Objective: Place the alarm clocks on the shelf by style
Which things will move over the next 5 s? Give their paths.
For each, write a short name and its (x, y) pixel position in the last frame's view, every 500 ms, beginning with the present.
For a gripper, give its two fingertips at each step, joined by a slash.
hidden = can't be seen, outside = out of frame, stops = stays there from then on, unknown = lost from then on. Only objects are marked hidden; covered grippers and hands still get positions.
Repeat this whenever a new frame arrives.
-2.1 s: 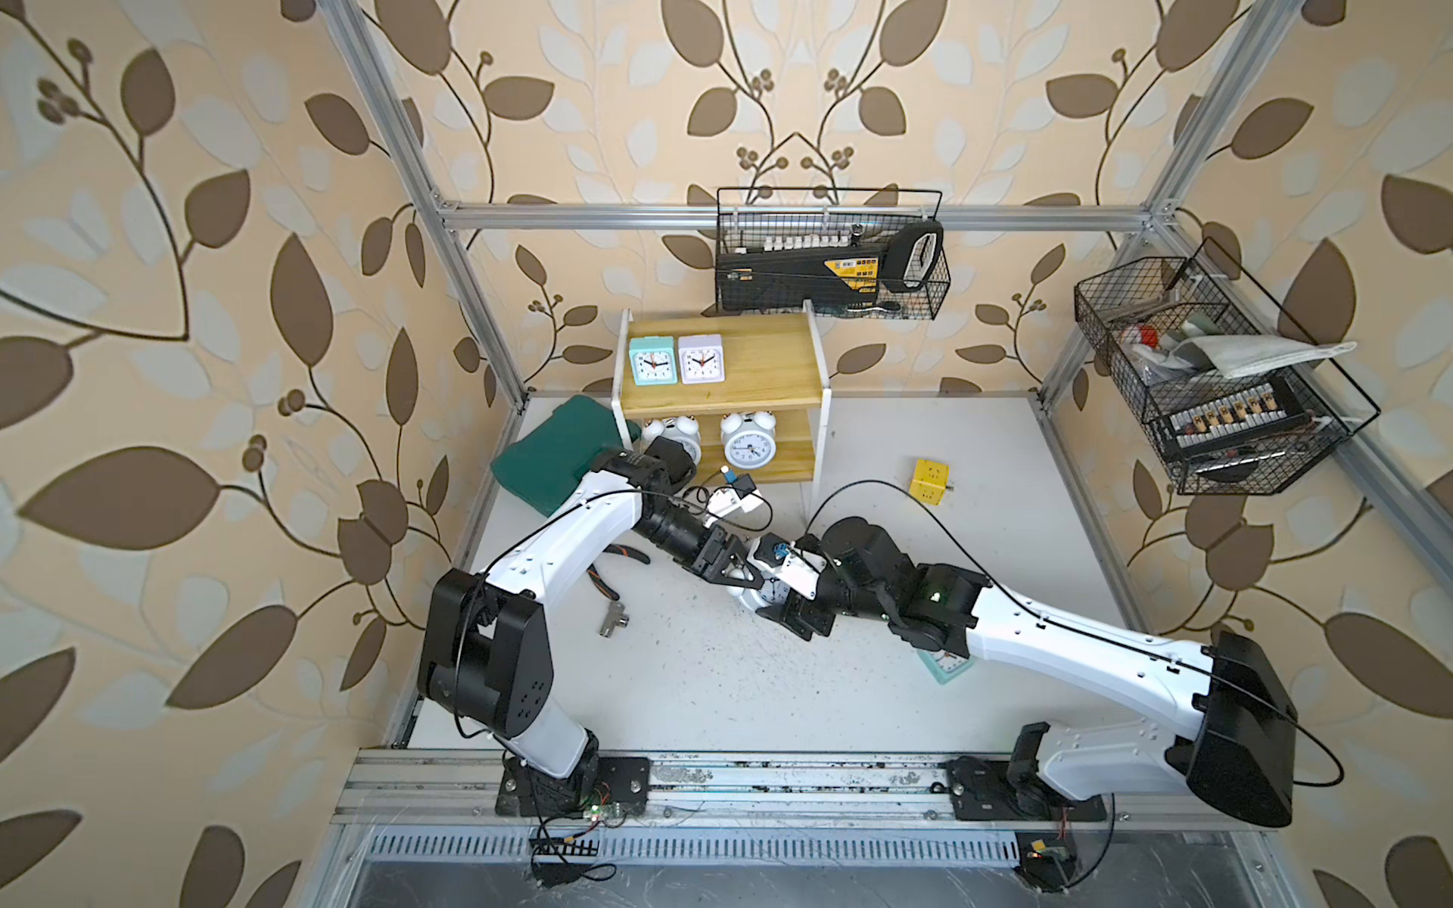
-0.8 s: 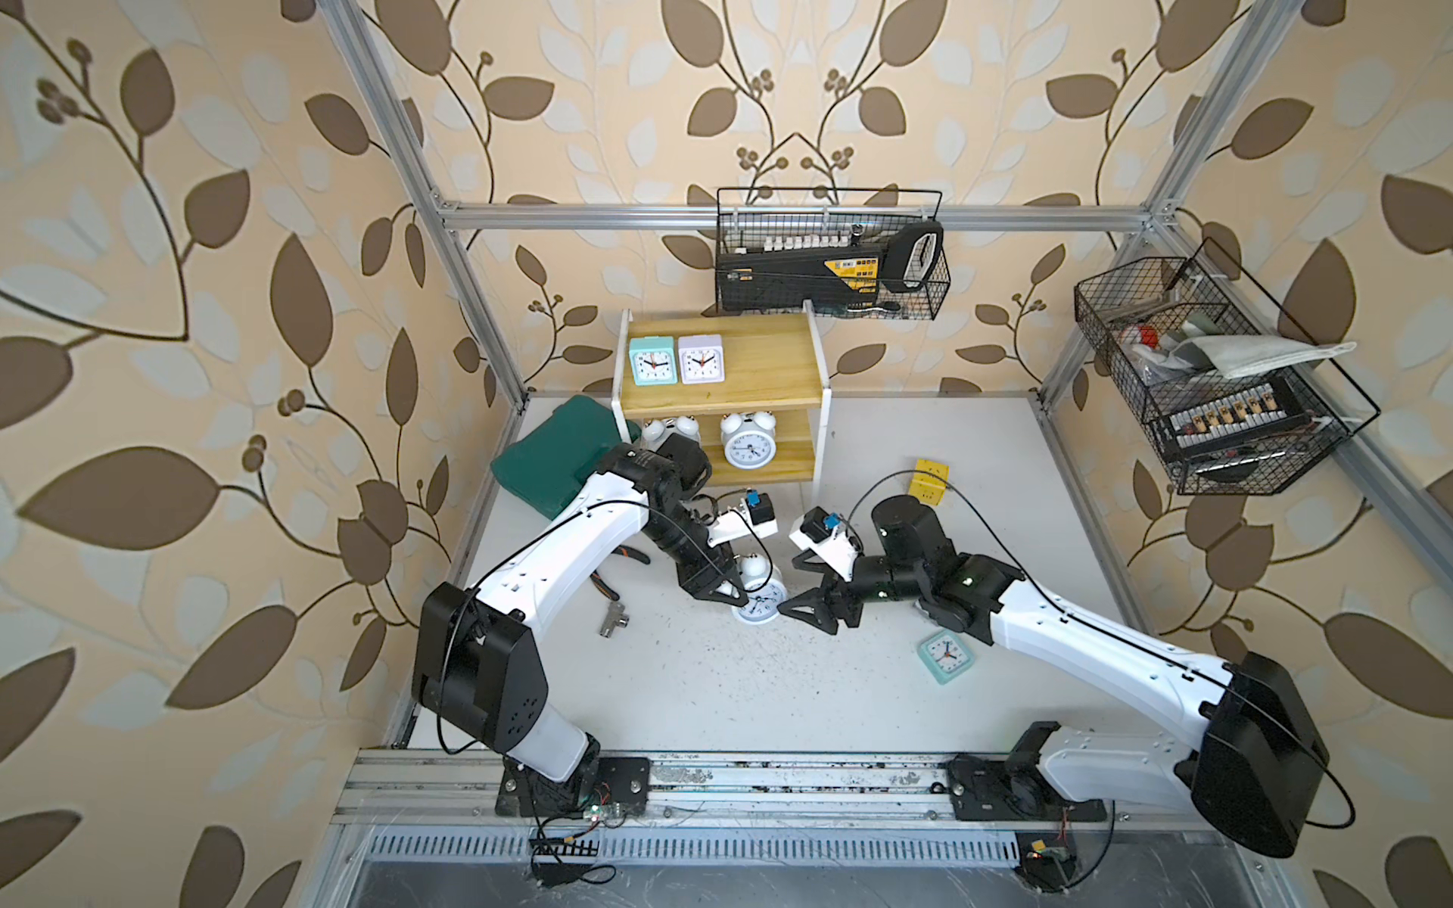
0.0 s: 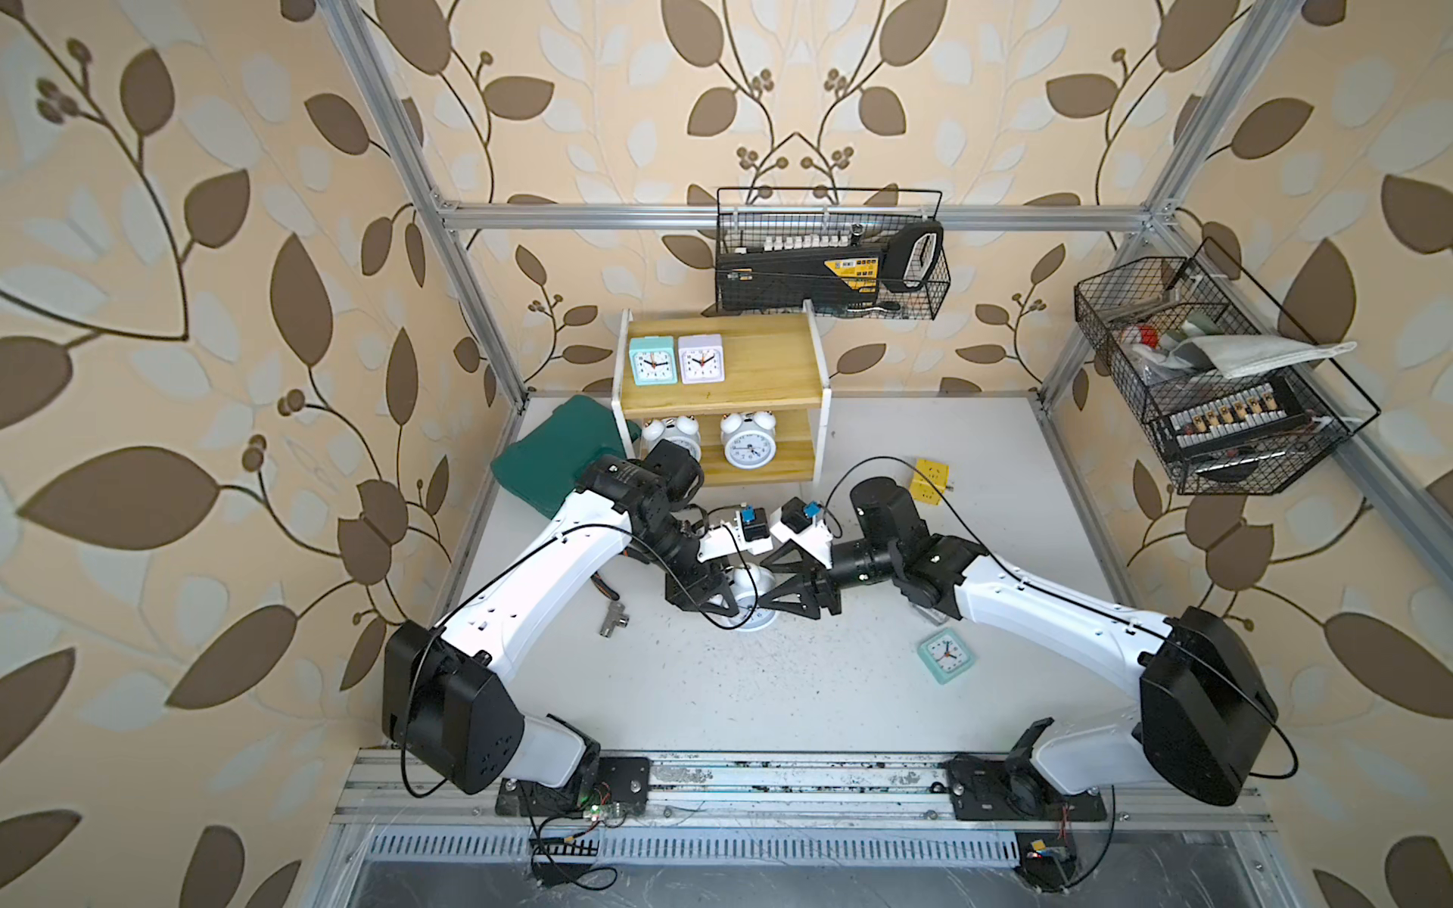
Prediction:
white twin-bell alarm clock: (749, 595) (749, 595) (783, 572) (826, 497) (868, 421) (845, 415) (813, 425) (801, 432) stops
robot's left gripper: (732, 586)/(735, 612) (733, 585)/(735, 612) (733, 564)/(737, 611) (714, 536)/(724, 577) (709, 539)/(720, 580) (702, 534)/(715, 573) (700, 534)/(713, 573) (695, 533)/(709, 571) stops
robot's right gripper: (760, 601)/(763, 569) (761, 599)/(762, 573) (795, 569)/(797, 548) (878, 485)/(890, 472) (896, 421)/(905, 409) (852, 417)/(857, 401) (830, 427)/(834, 412) (822, 432)/(825, 416) (813, 434)/(816, 417) stops

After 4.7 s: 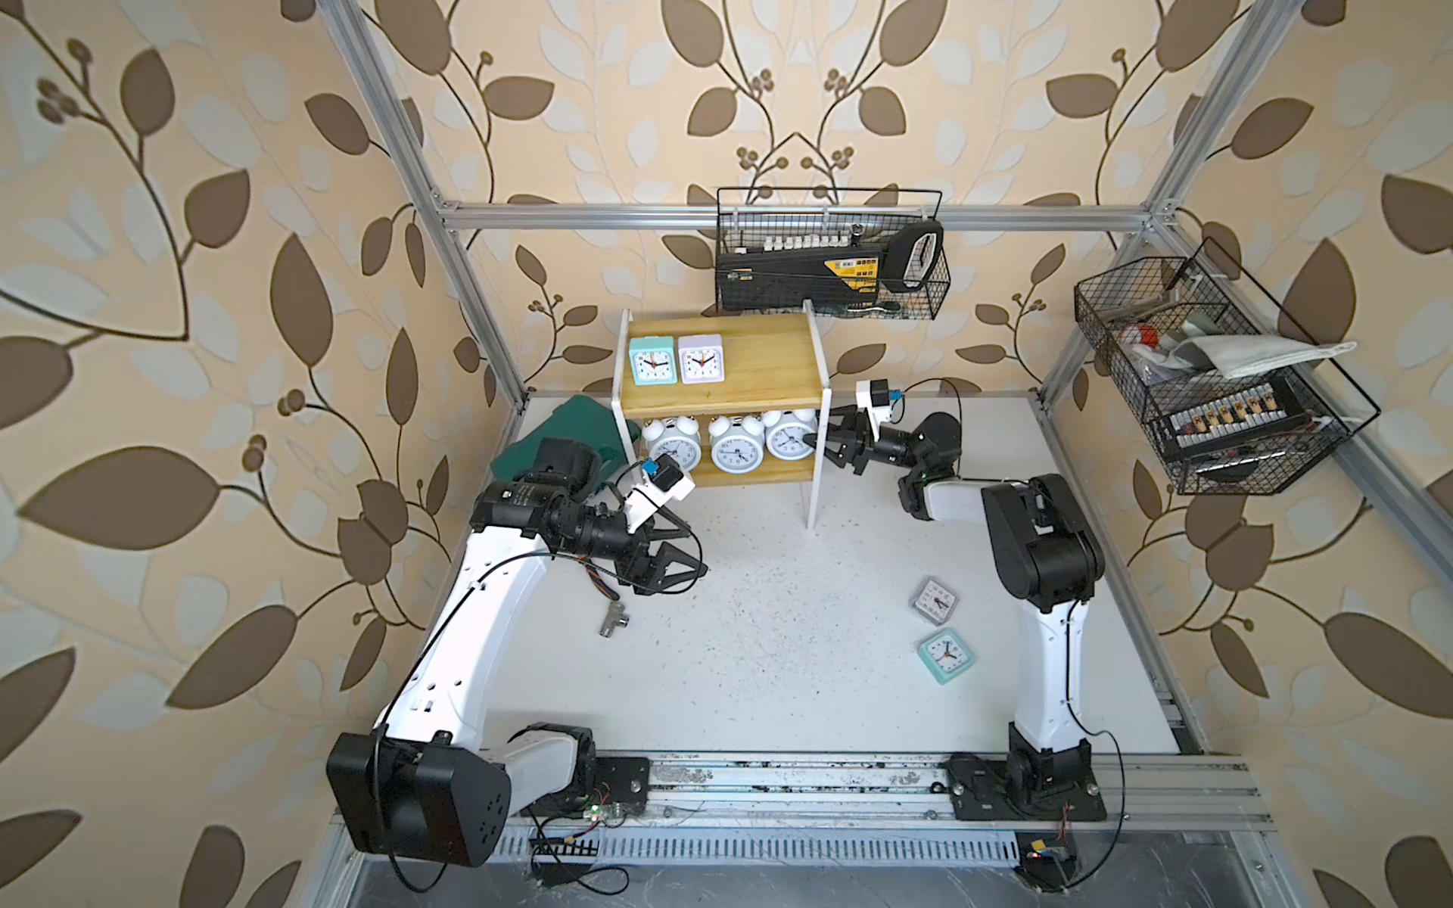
robot's right gripper: (806, 436)/(808, 417) (814, 434)/(818, 412) (811, 436)/(814, 417) (804, 439)/(806, 421) (804, 444)/(807, 420) (840, 433)/(844, 410) (881, 435)/(912, 423) (900, 516)/(954, 524) (910, 579)/(971, 596) (910, 593)/(961, 614) (917, 594)/(952, 607)

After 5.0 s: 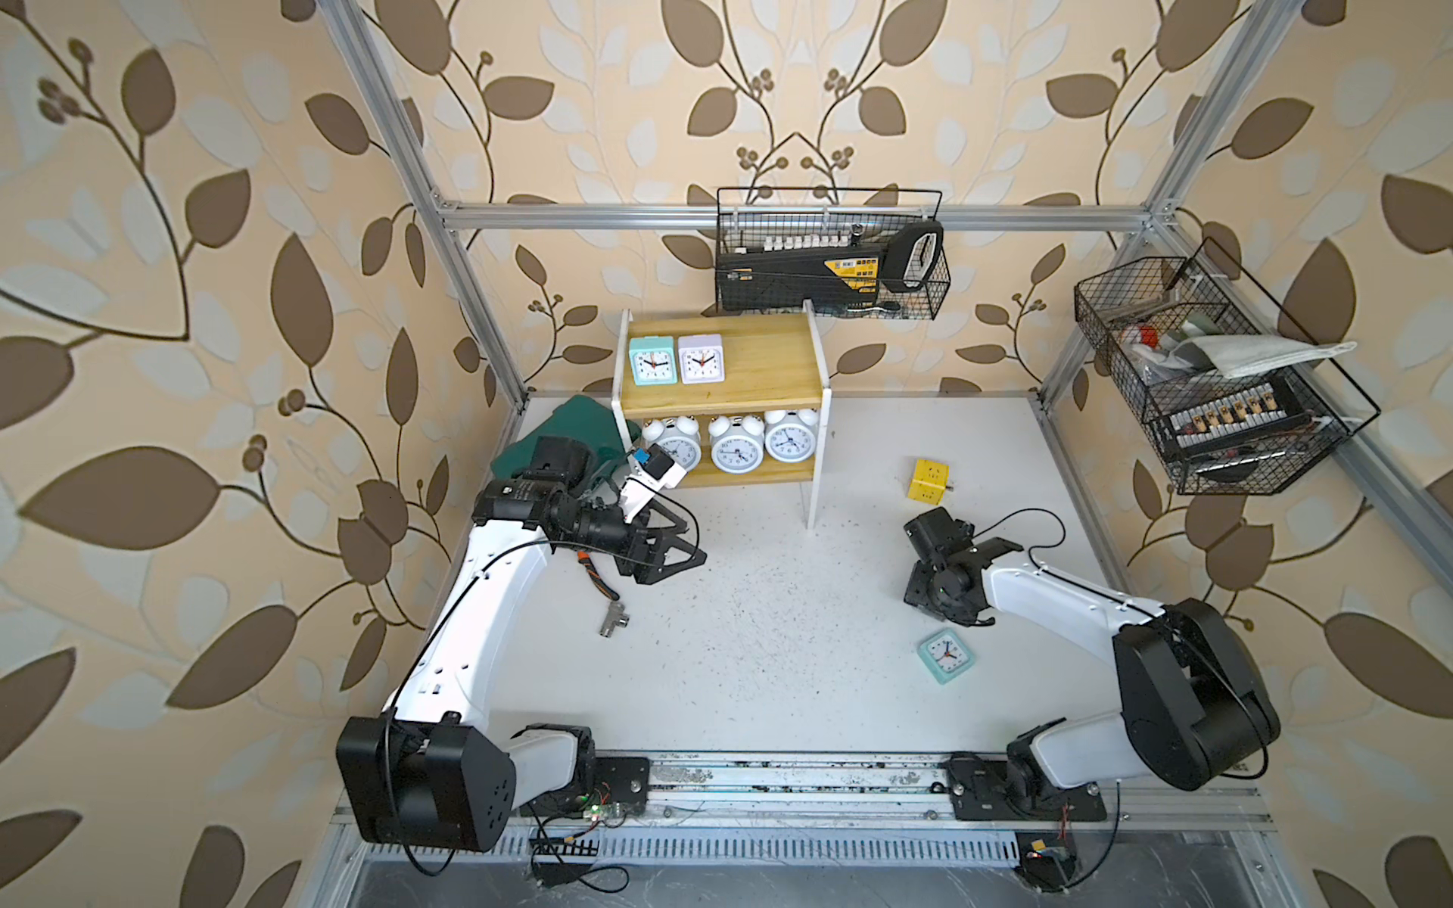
grey square alarm clock: (933, 599) (884, 573) (803, 567) (767, 569) (761, 572) (761, 576) (761, 577) (761, 577) (763, 570) (761, 570) (765, 532)
robot's left gripper: (685, 527)/(704, 557) (685, 529)/(705, 555) (696, 532)/(719, 541) (723, 558)/(744, 569) (733, 572)/(746, 582) (734, 579)/(742, 584) (738, 586)/(741, 597) (740, 582)/(742, 595) (740, 571)/(741, 583) (740, 572)/(741, 584) (718, 558)/(722, 584)
robot's right gripper: (917, 594)/(952, 608) (873, 573)/(908, 572) (793, 580)/(816, 552) (754, 592)/(770, 554) (745, 594)/(761, 555) (746, 599)/(762, 559) (763, 597)/(777, 549) (789, 573)/(787, 553) (785, 578)/(781, 559) (778, 579)/(777, 569) (785, 541)/(785, 532)

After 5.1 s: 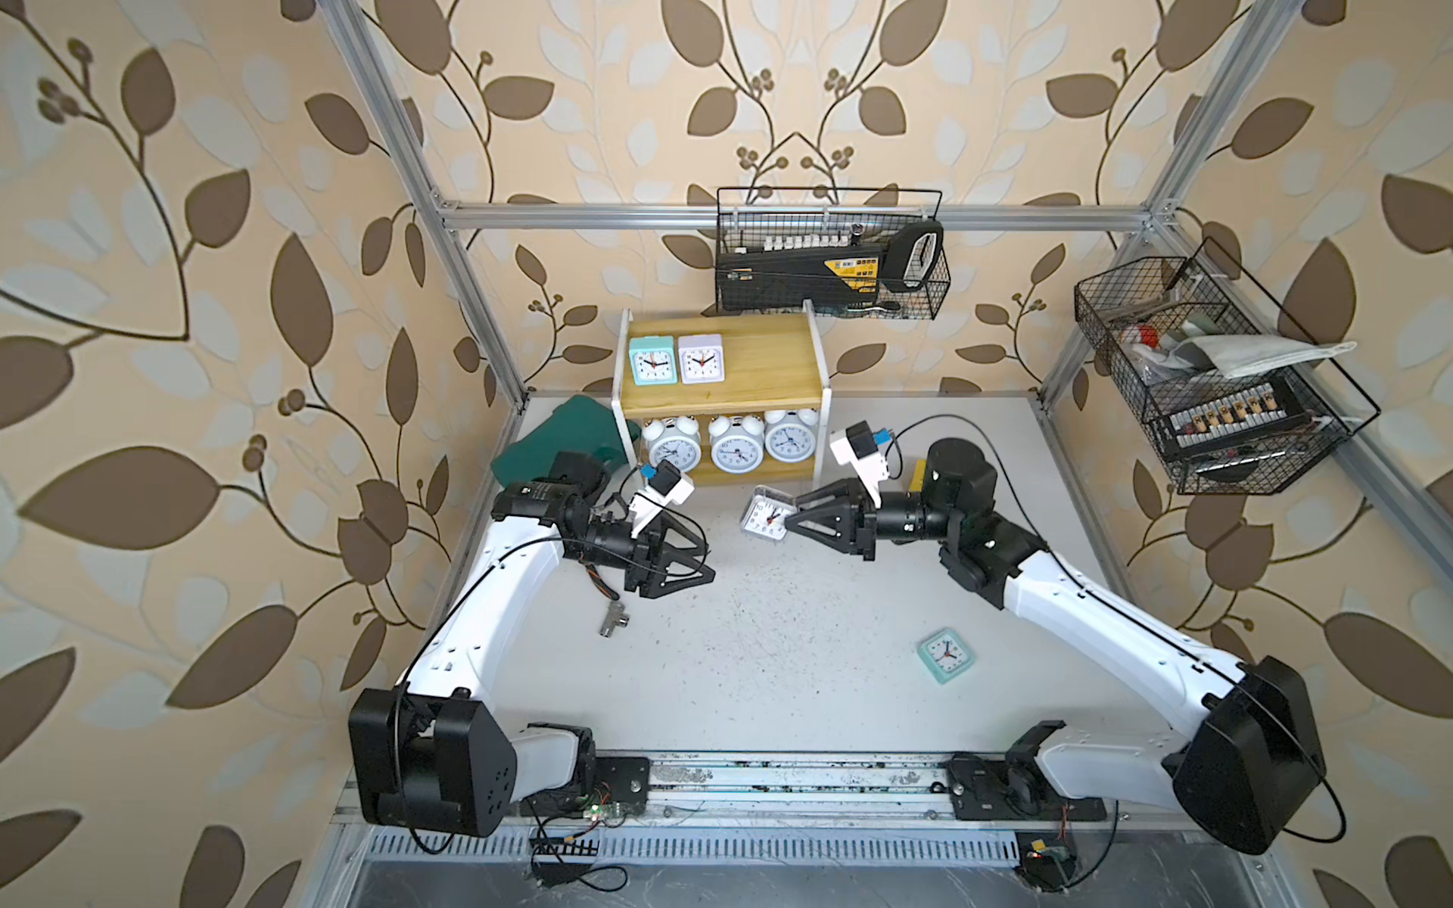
grey square alarm clock: (767, 515) (788, 431) (781, 390) (766, 374) (753, 361) stops
robot's right gripper: (787, 521)/(788, 511) (805, 434)/(807, 419) (796, 392)/(799, 379) (781, 371)/(785, 360) (765, 362)/(770, 351) (758, 361)/(764, 348) (756, 366)/(774, 334) (820, 377)/(859, 357) (873, 482)/(921, 482) (888, 597)/(947, 602) (905, 635)/(967, 639)

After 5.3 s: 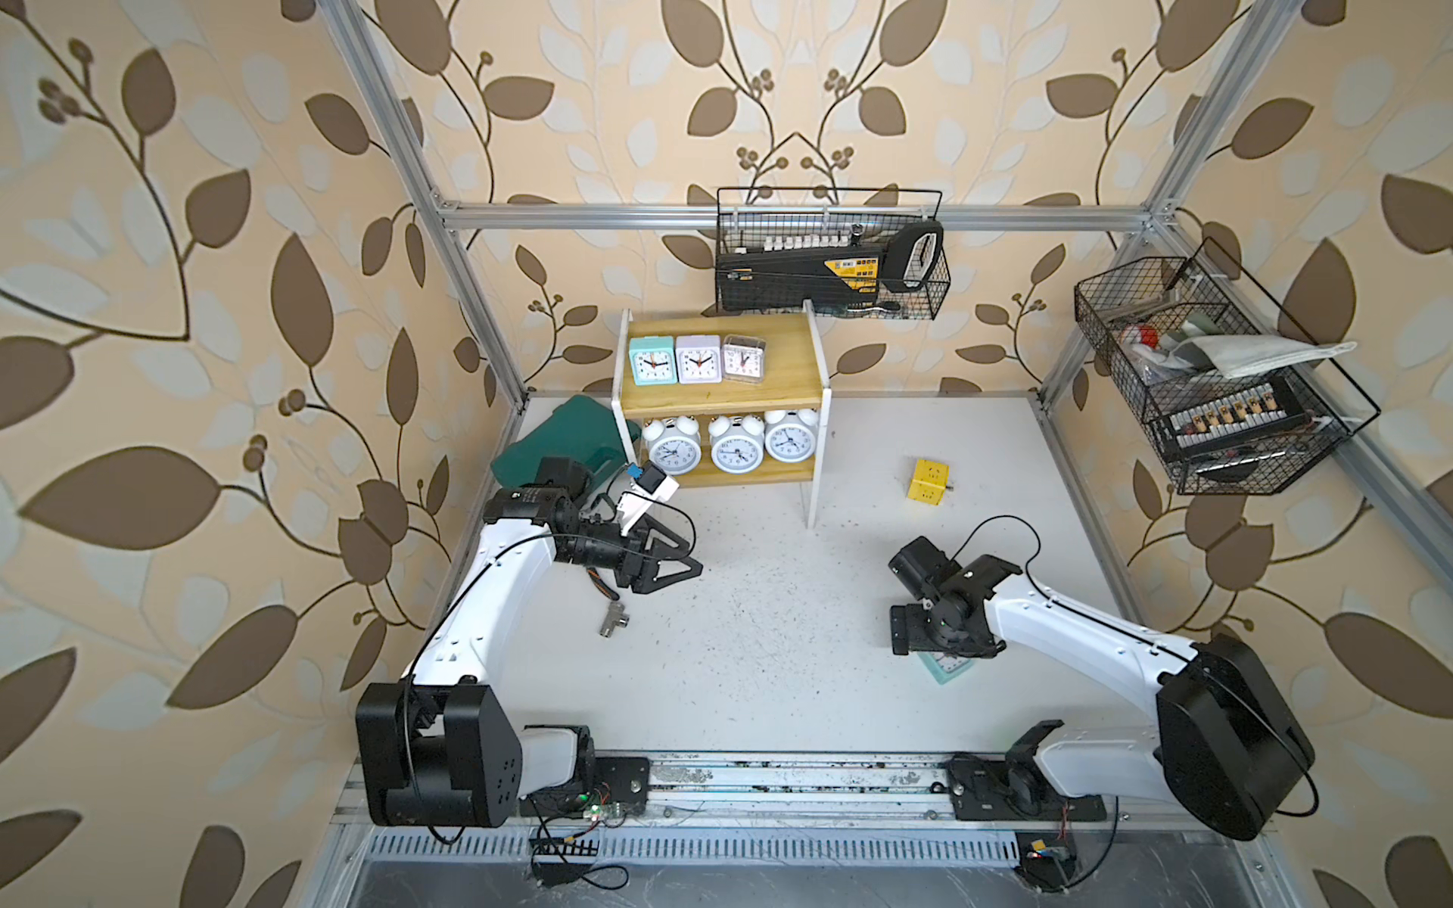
mint square alarm clock: (944, 654) (933, 656) (917, 656) (865, 627) (798, 580) (745, 543) hidden hidden hidden hidden hidden
robot's left gripper: (687, 547)/(699, 568) (687, 547)/(699, 568) (687, 548)/(700, 568) (689, 539)/(704, 551) (711, 557)/(729, 561) (729, 579)/(749, 580) (720, 570)/(742, 577) (691, 551)/(716, 558) (632, 530)/(661, 532) (565, 492)/(591, 479) (575, 421)/(605, 412)
robot's right gripper: (902, 643)/(965, 645) (901, 649)/(956, 649) (897, 654)/(934, 650) (848, 633)/(878, 614) (777, 617)/(798, 587) (742, 609)/(757, 584) (751, 596)/(775, 568) (766, 588)/(795, 566) (787, 574)/(821, 557) (794, 573)/(825, 559) (802, 571)/(828, 560)

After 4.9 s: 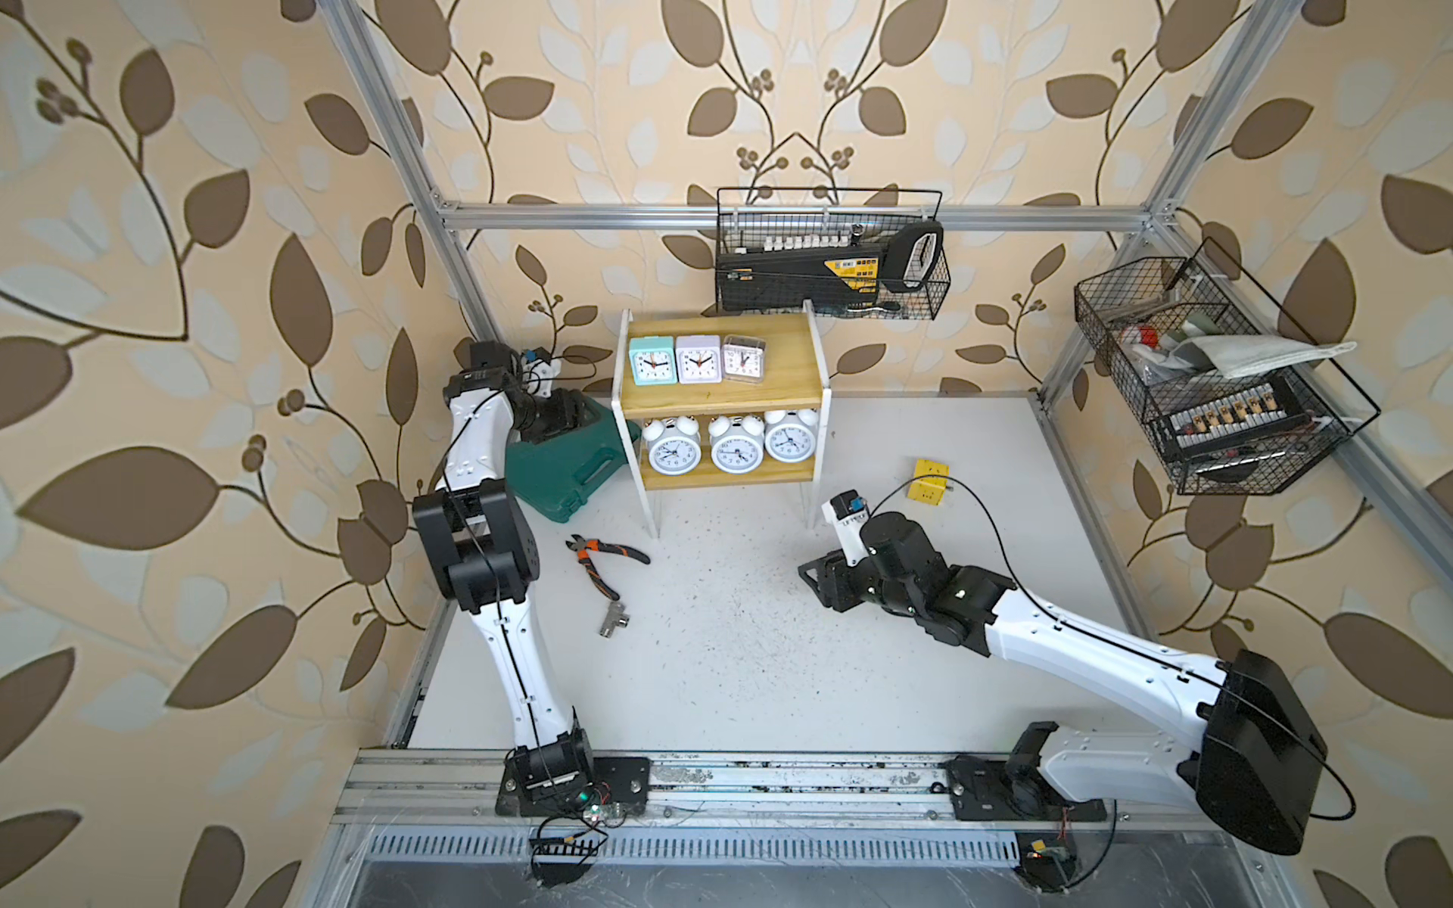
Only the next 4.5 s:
white twin-bell alarm clock: (672, 447) (672, 447) (674, 447) (682, 444) (689, 440) stops
grey square alarm clock: (742, 356) (743, 357) (745, 359) (753, 359) (763, 359) (772, 359) stops
mint square alarm clock: (652, 361) (652, 361) (654, 359) (663, 356) (673, 353) (683, 350) stops
lilac square alarm clock: (699, 359) (700, 359) (702, 359) (710, 356) (719, 354) (729, 352) stops
wooden two-tier shelf: (724, 406) (725, 406) (726, 406) (734, 406) (743, 405) (751, 404) stops
robot's left gripper: (570, 427)/(598, 417) (601, 414)/(635, 410) (620, 422)/(656, 422) (636, 417)/(672, 421) (662, 421)/(699, 430) (664, 423)/(701, 435) (655, 433)/(685, 438) (641, 420)/(674, 418) (657, 422)/(695, 424) (657, 424)/(698, 427)
robot's right gripper: (800, 571)/(828, 560) (798, 579)/(824, 568) (798, 583)/(823, 572) (798, 584)/(823, 573) (798, 585)/(822, 574) (797, 589)/(821, 578) (798, 594)/(821, 583) stops

